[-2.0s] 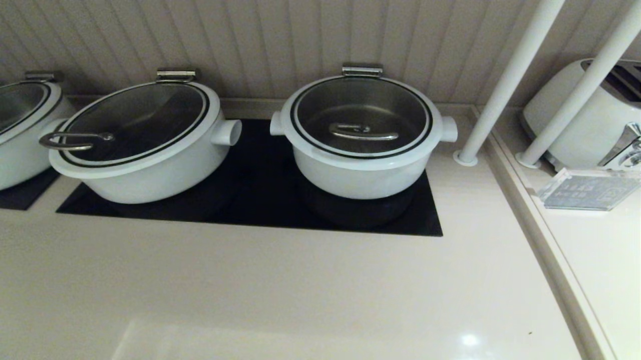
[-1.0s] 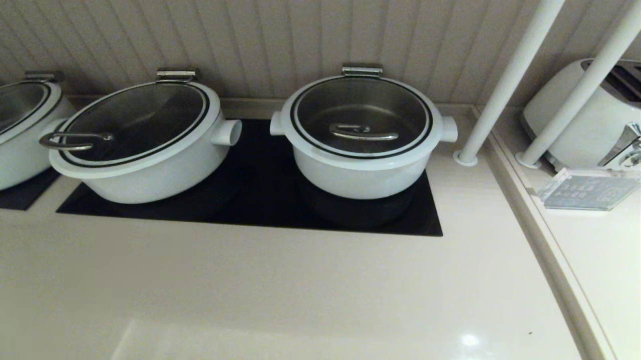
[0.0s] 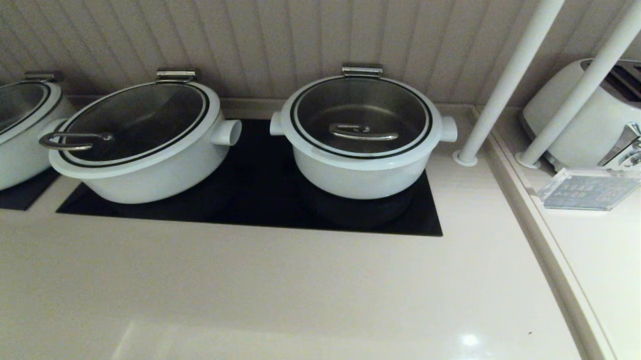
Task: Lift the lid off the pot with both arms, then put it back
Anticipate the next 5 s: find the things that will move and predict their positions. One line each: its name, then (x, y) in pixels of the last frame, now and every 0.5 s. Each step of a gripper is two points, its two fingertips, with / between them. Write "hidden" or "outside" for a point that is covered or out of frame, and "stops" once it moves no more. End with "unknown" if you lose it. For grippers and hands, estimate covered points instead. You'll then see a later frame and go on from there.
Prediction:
robot's right gripper: outside outside (600, 176)/(601, 175) (485, 175)/(486, 173) (421, 170)/(422, 169) (390, 162)/(391, 161) (371, 147)/(372, 146) (367, 147)/(368, 146) (368, 136)/(370, 135) (370, 132)/(371, 131) (373, 112)/(374, 111)

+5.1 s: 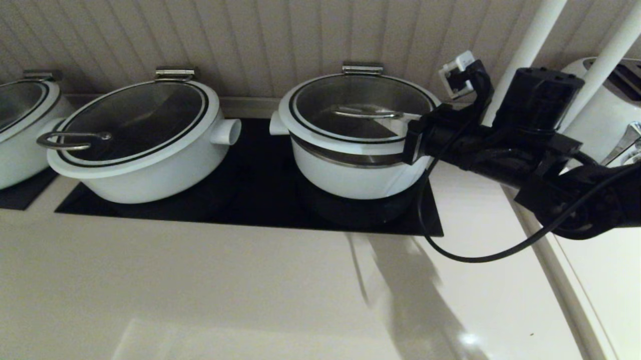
robot's left gripper: outside outside (11, 359)/outside (25, 285)/(28, 287) (36, 213)/(38, 215) (132, 196)/(134, 198) (206, 186)/(207, 188) (246, 180)/(248, 181) (268, 167)/(269, 168) (290, 154)/(291, 155) (297, 133)/(298, 133)
robot's right gripper: (373, 110)/(374, 109) (373, 106)/(375, 105) (374, 101)/(375, 100) (375, 89)/(376, 89) (375, 87)/(376, 86) (374, 82)/(376, 81) (372, 81)/(373, 80) stops

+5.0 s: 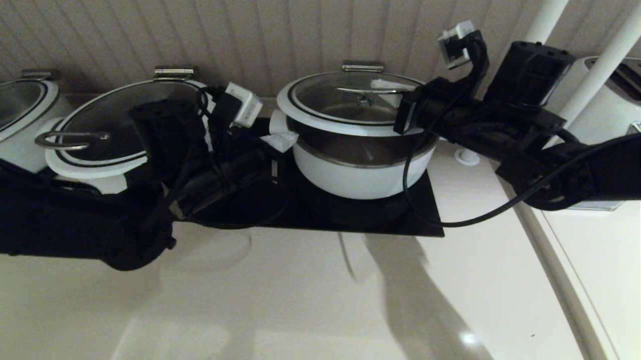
robot's left gripper: (297, 133)/(298, 133) (304, 123)/(305, 123) (307, 118)/(308, 119) (310, 112)/(311, 113) (311, 113)/(312, 113) (310, 113)/(312, 114) (311, 108)/(312, 109) (312, 101)/(313, 101) stops
robot's right gripper: (370, 78)/(371, 78) (370, 77)/(371, 77) (372, 73)/(373, 73) (375, 77)/(377, 77) (381, 91)/(383, 90) (389, 88)/(390, 87) (396, 91)/(398, 91) (413, 107)/(414, 107) (447, 124)/(448, 123) (481, 148)/(483, 147) (464, 165)/(465, 164)

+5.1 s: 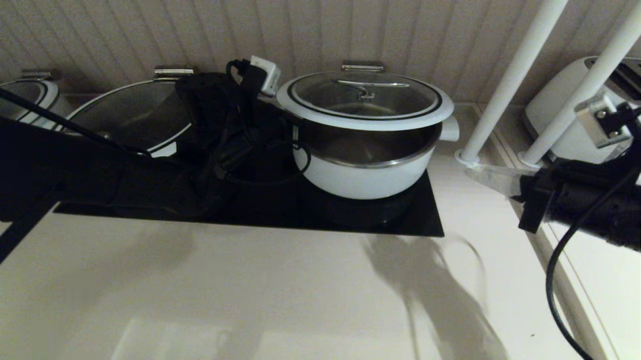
robot's left gripper: (310, 100)/(311, 100) (308, 101)/(310, 102) (308, 102)/(310, 103) (308, 102)/(309, 102) (308, 101)/(309, 102) (308, 102)/(309, 103) (308, 103)/(309, 104) (306, 116)/(307, 117) (281, 143)/(282, 143) (243, 122)/(244, 123) (173, 165)/(175, 165)
robot's right gripper: (461, 165)/(462, 164) (440, 153)/(441, 152) (421, 143)/(422, 142) (413, 133)/(415, 132) (409, 124)/(410, 123) (408, 121)/(409, 120) (406, 112)/(407, 111) (405, 110)/(407, 109) (406, 107)/(407, 107) stops

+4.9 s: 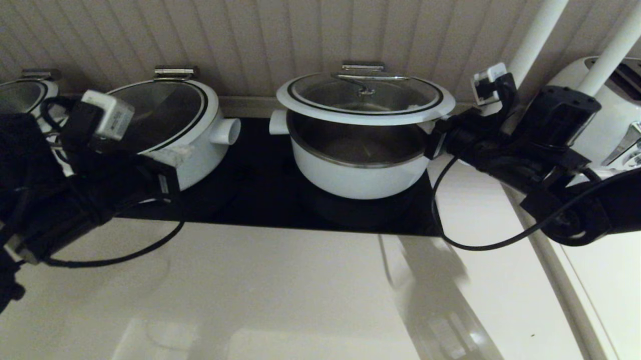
robot's left gripper: (193, 146)/(195, 146) (139, 214)/(141, 215) (125, 272)/(127, 273) (104, 329)/(106, 330) outside outside outside outside outside outside outside

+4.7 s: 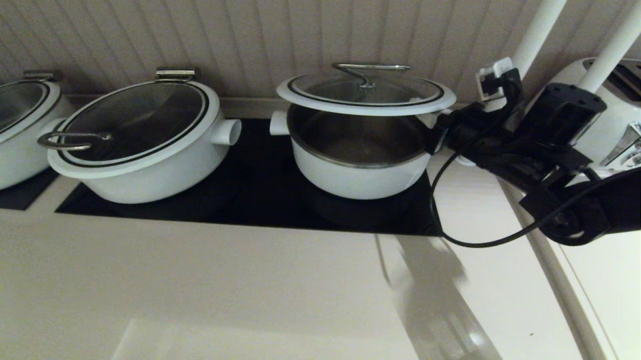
glass lid with white rim and metal handle: (366, 93) (366, 93) (366, 92) (367, 83) (370, 72) (370, 63) (371, 48) (372, 36) (375, 29) (383, 20) (388, 14)
robot's right gripper: (408, 98)/(409, 98) (407, 100)/(409, 100) (409, 97)/(410, 96) (413, 88)/(414, 87) (419, 72)/(420, 72) (422, 59)/(423, 59) (423, 39)/(425, 39) (426, 22)/(427, 21) (432, 10)/(434, 9) outside outside

